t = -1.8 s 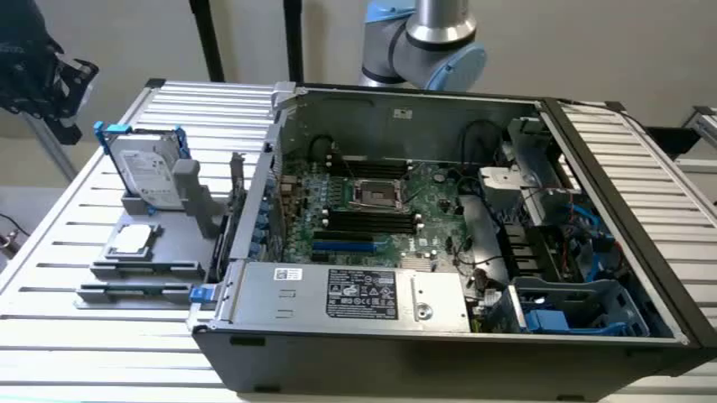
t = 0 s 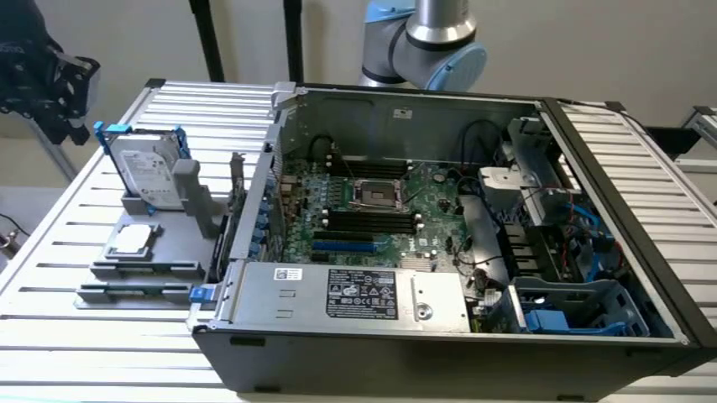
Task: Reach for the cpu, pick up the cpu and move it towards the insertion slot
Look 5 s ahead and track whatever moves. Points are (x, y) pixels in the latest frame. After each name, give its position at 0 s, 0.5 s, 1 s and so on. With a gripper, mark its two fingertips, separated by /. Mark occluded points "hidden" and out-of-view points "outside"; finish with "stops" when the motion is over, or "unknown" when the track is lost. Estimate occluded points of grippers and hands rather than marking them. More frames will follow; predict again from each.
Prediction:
gripper: (79, 143)/(67, 142) (89, 142)/(55, 141) (95, 141)/(48, 140) (98, 147)/(52, 145) (102, 153)/(56, 152) (105, 159)/(60, 157) (108, 164)/(64, 163) (112, 170)/(69, 169) (115, 175)/(73, 174) (119, 179)/(77, 179) (122, 184)/(81, 184)

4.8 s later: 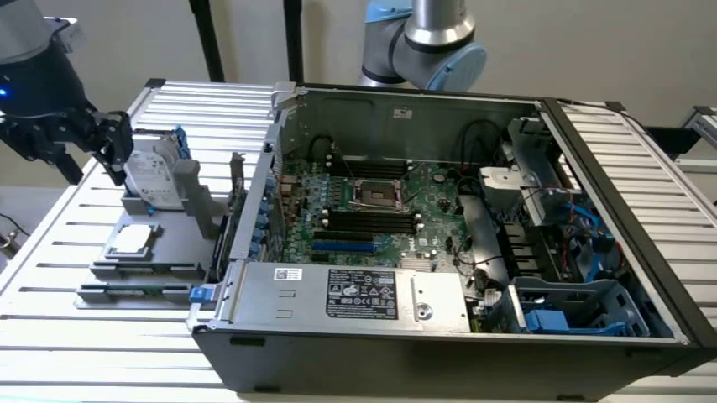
gripper: (121, 182)/(79, 182) (124, 187)/(83, 186) (128, 191)/(87, 191) (131, 195)/(92, 196) (135, 200)/(96, 200) (139, 204)/(101, 205) (144, 208)/(101, 209) (146, 213)/(103, 214) (147, 219)/(105, 220) (149, 224)/(107, 225) (151, 229)/(109, 230)

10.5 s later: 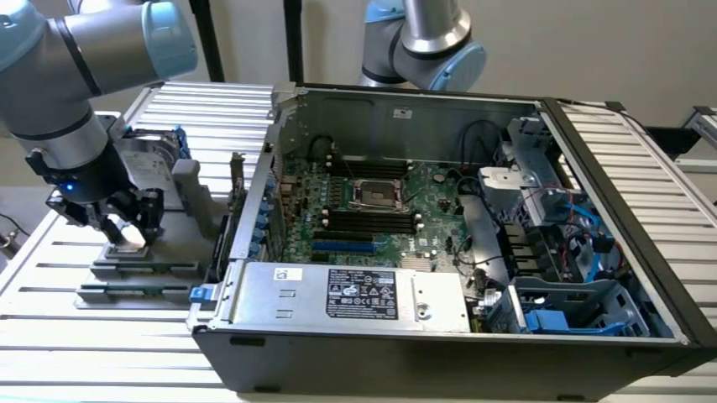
square silver CPU chip: (131, 238) (131, 237) (128, 233) (123, 224) (117, 213) (113, 203) (113, 191) (117, 180) (128, 167) (139, 155) (157, 142)
gripper: (151, 239)/(118, 239) (151, 239)/(119, 239) (148, 235)/(116, 235) (143, 225)/(110, 226) (138, 215)/(104, 215) (135, 205)/(99, 205) (135, 194)/(98, 194) (141, 182)/(103, 182) (151, 169)/(112, 169) (165, 156)/(124, 155) (181, 145)/(139, 144)

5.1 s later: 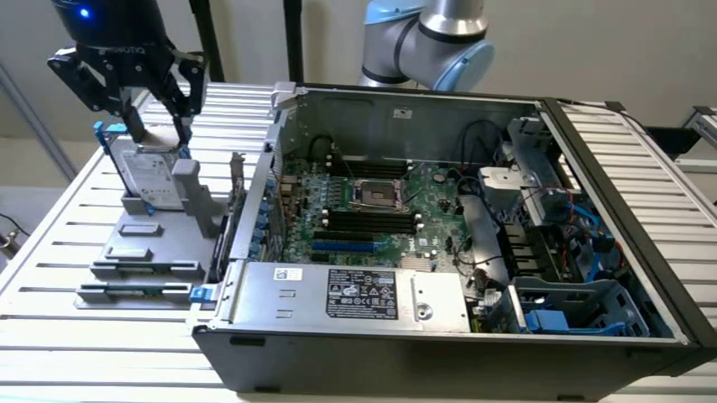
square silver CPU chip: (160, 139) (177, 135) (201, 133) (221, 132) (240, 131) (258, 130) (281, 127) (300, 124) (317, 121) (333, 118) (349, 115)
gripper: (184, 143)/(143, 143) (203, 138)/(162, 137) (223, 136)/(182, 136) (243, 135)/(203, 134) (264, 135)/(223, 134) (284, 134)/(244, 133) (303, 132)/(264, 131) (321, 129)/(283, 128) (337, 126)/(300, 125) (352, 123)/(316, 122) (366, 120)/(331, 119)

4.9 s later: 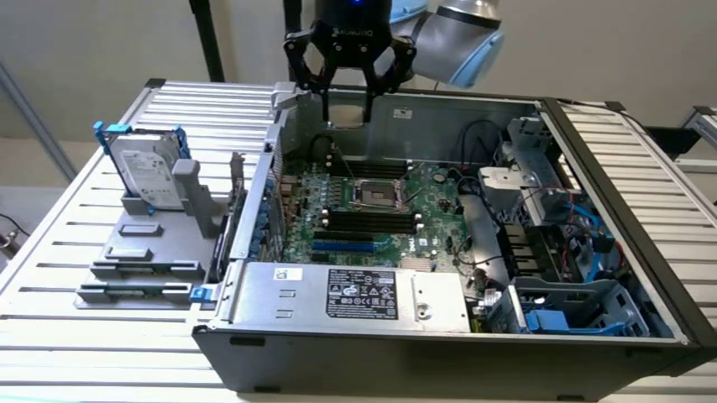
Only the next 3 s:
square silver CPU chip: (346, 115) (360, 114) (371, 113) (381, 112) (384, 116) stops
gripper: (364, 121)/(328, 120) (377, 118)/(342, 117) (388, 115)/(355, 115) (397, 115)/(364, 114) (402, 118)/(371, 117) stops

